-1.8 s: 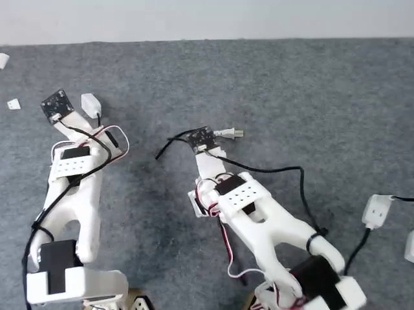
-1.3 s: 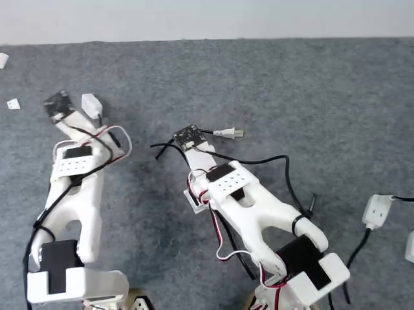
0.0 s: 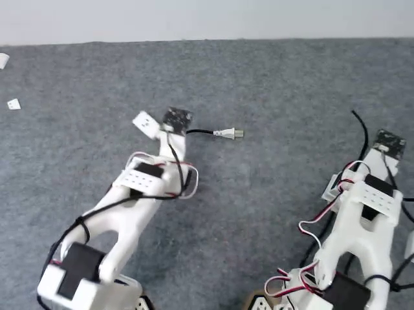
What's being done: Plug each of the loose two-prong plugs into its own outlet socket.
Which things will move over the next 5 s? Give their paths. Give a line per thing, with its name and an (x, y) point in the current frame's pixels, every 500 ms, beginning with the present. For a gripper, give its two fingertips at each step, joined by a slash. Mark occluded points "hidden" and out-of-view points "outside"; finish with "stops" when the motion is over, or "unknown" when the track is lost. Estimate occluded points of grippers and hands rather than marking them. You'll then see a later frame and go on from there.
white two-prong plug with black cord: (228, 134) (247, 157) stops
white outlet socket with black cord: (147, 125) (175, 150) (180, 149) (180, 149) (180, 149) (184, 149) (187, 150) (188, 176) (188, 193) stops
white two-prong plug with black cord: (348, 178) (351, 187) (356, 191) stops
white outlet socket with black cord: (342, 194) (344, 200) (347, 203) stops
left gripper: (167, 150)/(174, 150) (188, 169)/(226, 207) (163, 174)/(219, 179) (157, 162)/(206, 154) (165, 154)/(208, 147) (173, 151)/(195, 145) (177, 150)/(197, 147) (178, 174)/(199, 175) (178, 187)/(201, 192) (177, 187)/(203, 193) (177, 190)/(201, 196)
right gripper: (354, 182)/(341, 176) (357, 188)/(340, 181) (354, 189)/(331, 181) (350, 187)/(327, 181) (350, 187)/(327, 181) (347, 187)/(324, 181) stops

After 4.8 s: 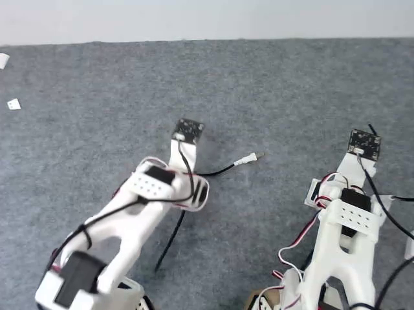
white outlet socket with black cord: (188, 194) (185, 199) (166, 190) (166, 190) (162, 189) (156, 187) hidden (136, 178) stops
left gripper: (178, 189)/(203, 195) (176, 192)/(197, 197) (158, 185)/(179, 189) (155, 181)/(179, 187) (154, 180)/(178, 187) (149, 181)/(172, 187) (136, 179)/(170, 185) (130, 175)/(172, 180) (126, 170)/(165, 173) (126, 170)/(164, 174) (128, 172)/(162, 177)

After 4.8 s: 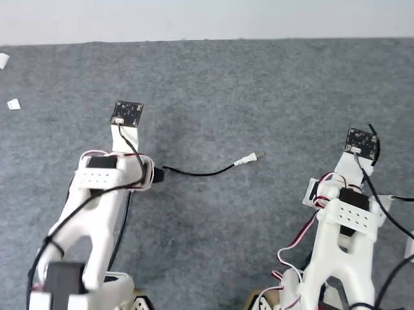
white two-prong plug with black cord: (248, 158) (248, 158) (248, 158) (248, 158) (248, 158) (248, 158) (248, 158) (246, 157) (243, 155) (252, 150) (249, 164)
white outlet socket with black cord: (136, 178) (140, 179) (143, 180) (172, 186) (180, 189) stops
left gripper: (126, 170)/(164, 175) (130, 175)/(161, 179) (134, 179)/(158, 183) (162, 186)/(185, 184) (170, 189)/(193, 189) (162, 191)/(211, 192) (109, 200)/(152, 187) (87, 204)/(128, 184) stops
right gripper: (343, 187)/(321, 182) (343, 187)/(321, 182) (343, 187)/(321, 182) (343, 187)/(321, 182) (342, 187)/(319, 182) (340, 187)/(317, 183) (284, 171)/(268, 180) (256, 160)/(247, 173) (247, 153)/(243, 164) (253, 145)/(249, 155) (252, 159)/(245, 168)

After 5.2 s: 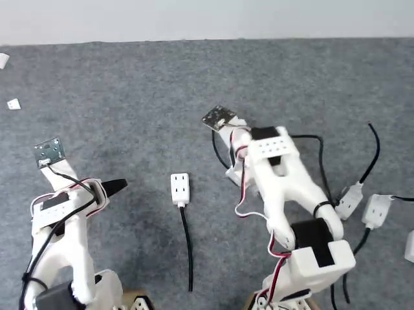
white two-prong plug with black cord: (243, 176) (241, 176) hidden (249, 177) (255, 177) (255, 175) (254, 174) (251, 170) (233, 160) (214, 166) (195, 178)
left gripper: (87, 203)/(127, 183) (87, 203)/(127, 183) (87, 203)/(127, 183) (87, 203)/(127, 183) (87, 203)/(127, 183) (87, 203)/(127, 183) (87, 203)/(127, 183) (87, 203)/(127, 183) (87, 202)/(130, 186) (99, 205)/(132, 194) (114, 208)/(134, 204)
right gripper: (246, 170)/(239, 179) (245, 170)/(236, 179) (240, 172)/(230, 183) (261, 168)/(248, 178) (269, 166)/(255, 176) (265, 167)/(253, 175) (261, 167)/(251, 175) (255, 166)/(246, 173) (237, 156)/(229, 163) (218, 163)/(210, 170) (199, 174)/(191, 181)

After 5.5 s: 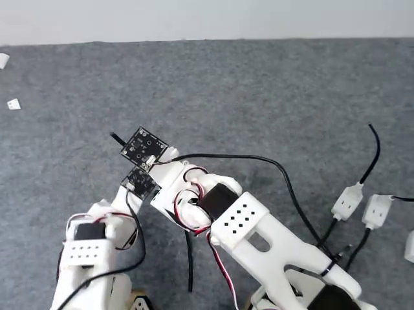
white two-prong plug with black cord: (176, 189) (181, 176) (184, 172) (187, 169) (190, 168) (186, 175) (175, 186) (173, 193) (174, 193) (178, 184) (181, 181)
left gripper: (129, 211)/(136, 214) (118, 197)/(126, 197) (115, 193)/(123, 193) (114, 193)/(121, 193) (113, 195)/(121, 195) (116, 201)/(124, 202) (121, 207)/(129, 210) (128, 214)/(134, 219) (134, 212)/(140, 217) (120, 189)/(128, 190) (116, 183)/(124, 184)
right gripper: (180, 185)/(173, 192) (186, 175)/(177, 178) (190, 171)/(180, 174) (192, 169)/(182, 171) (195, 167)/(185, 170) (191, 172)/(181, 177) (181, 183)/(171, 188) (178, 190)/(169, 196) (180, 190)/(170, 195) (184, 182)/(174, 187) (186, 179)/(176, 184)

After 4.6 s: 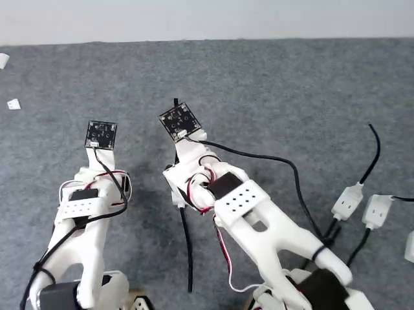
white two-prong plug with black cord: (179, 182) (181, 181) (182, 184) (183, 188) (180, 186) (177, 182) (189, 179) (264, 173) (306, 174) (300, 182) (296, 188)
white outlet socket with black cord: (180, 189) (180, 189) (180, 191) (180, 194) (180, 194) (178, 193) (191, 191) (264, 188) (307, 191) (307, 198) (307, 203)
left gripper: (116, 183)/(124, 184) (116, 183)/(124, 184) (116, 183)/(124, 184) (116, 183)/(124, 184) (116, 183)/(124, 184) (114, 183)/(121, 184) (113, 183)/(120, 184) (113, 183)/(120, 184) (109, 185)/(117, 185) (103, 186)/(111, 186) (98, 188)/(106, 187)
right gripper: (184, 180)/(175, 185) (186, 178)/(177, 183) (187, 181)/(178, 187) (188, 185)/(179, 191) (186, 184)/(176, 188) (183, 180)/(173, 184) (195, 177)/(184, 181) (271, 172)/(260, 173) (324, 175)/(310, 172) (339, 183)/(318, 180) (351, 190)/(325, 186)

